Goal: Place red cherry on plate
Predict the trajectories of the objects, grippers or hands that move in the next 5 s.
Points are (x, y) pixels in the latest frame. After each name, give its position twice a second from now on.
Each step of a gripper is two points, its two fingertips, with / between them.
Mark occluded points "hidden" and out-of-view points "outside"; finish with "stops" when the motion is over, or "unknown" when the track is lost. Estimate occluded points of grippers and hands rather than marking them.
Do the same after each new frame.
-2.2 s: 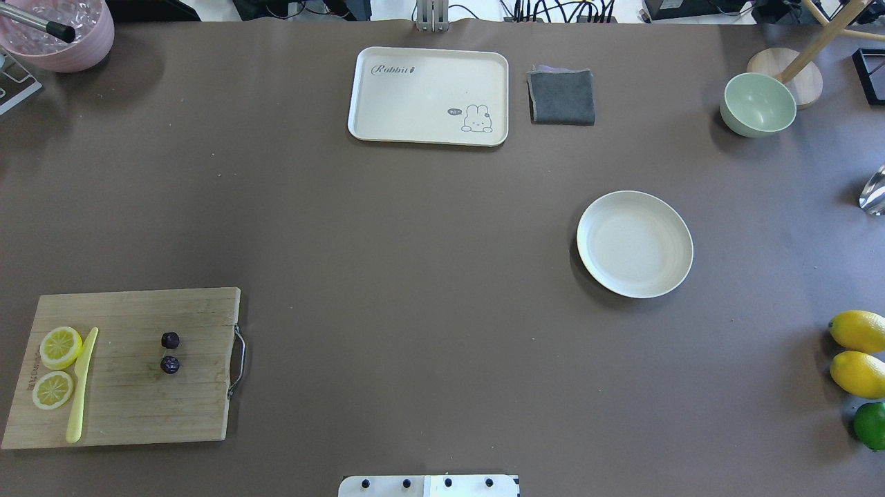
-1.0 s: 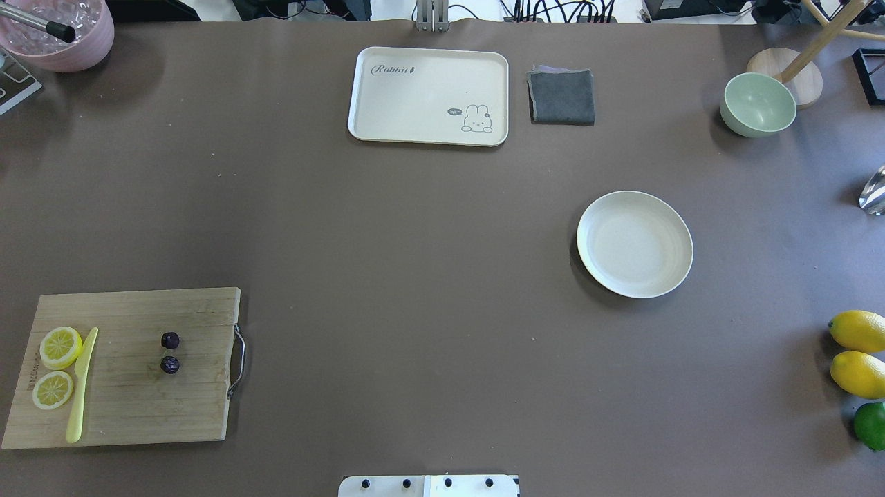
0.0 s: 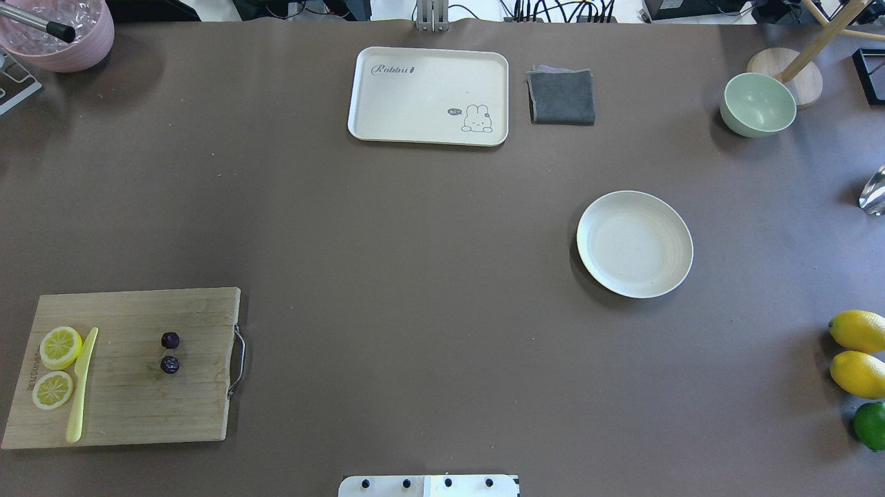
robot's right gripper: outside outside outside outside outside outside (882, 245)/outside (776, 243)/(817, 234) (707, 244)/(749, 236) (670, 249)/(710, 243) (655, 247)/(691, 243)

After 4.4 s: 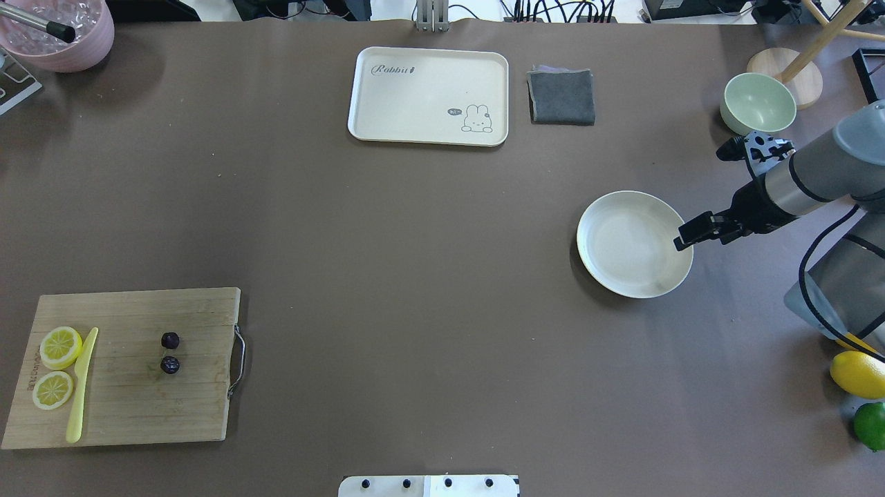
white round plate: (635, 244) (629, 244) (619, 244) (565, 239) (477, 254) (423, 277) (421, 285) stops
pair of dark red cherries: (170, 352) (170, 352) (170, 352) (170, 352) (170, 352) (170, 352) (170, 352) (170, 352) (170, 352) (180, 348) (263, 327)
robot's left gripper: outside outside outside outside outside/(51, 236) (90, 303)/(141, 295) (139, 333)/(181, 329) (157, 342)/(192, 340) (172, 340)/(195, 338) (184, 334)/(192, 334) (236, 315)/(244, 314)
robot's right gripper: (677, 247)/(719, 240) (655, 249)/(694, 244) (662, 244)/(672, 244) (634, 237)/(636, 237) (526, 260)/(528, 260) (478, 285)/(480, 286) (475, 294)/(477, 294) (470, 270)/(497, 278) (486, 242)/(532, 257) (495, 231)/(541, 248) (550, 216)/(596, 233)

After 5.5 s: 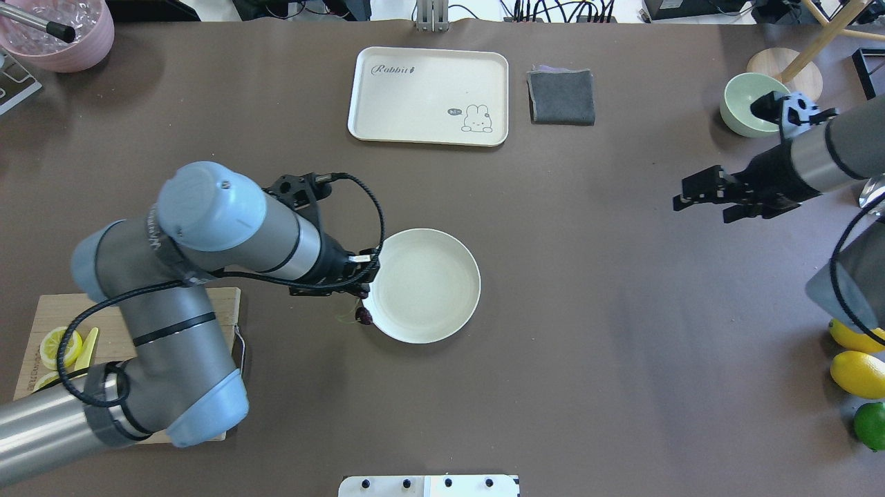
pair of dark red cherries: (362, 302) (411, 292) (419, 296) stops
robot's left gripper: (358, 289)/(366, 287) (406, 277)/(414, 275) (408, 280)/(424, 275) (369, 261)/(416, 246) (205, 203)/(260, 206) outside/(33, 167) outside outside outside outside outside
robot's right gripper: (679, 207)/(725, 217) (764, 219)/(809, 224) (768, 222)/(813, 226) (769, 222)/(814, 226) (775, 217)/(821, 220) (864, 197)/outside outside outside outside stops

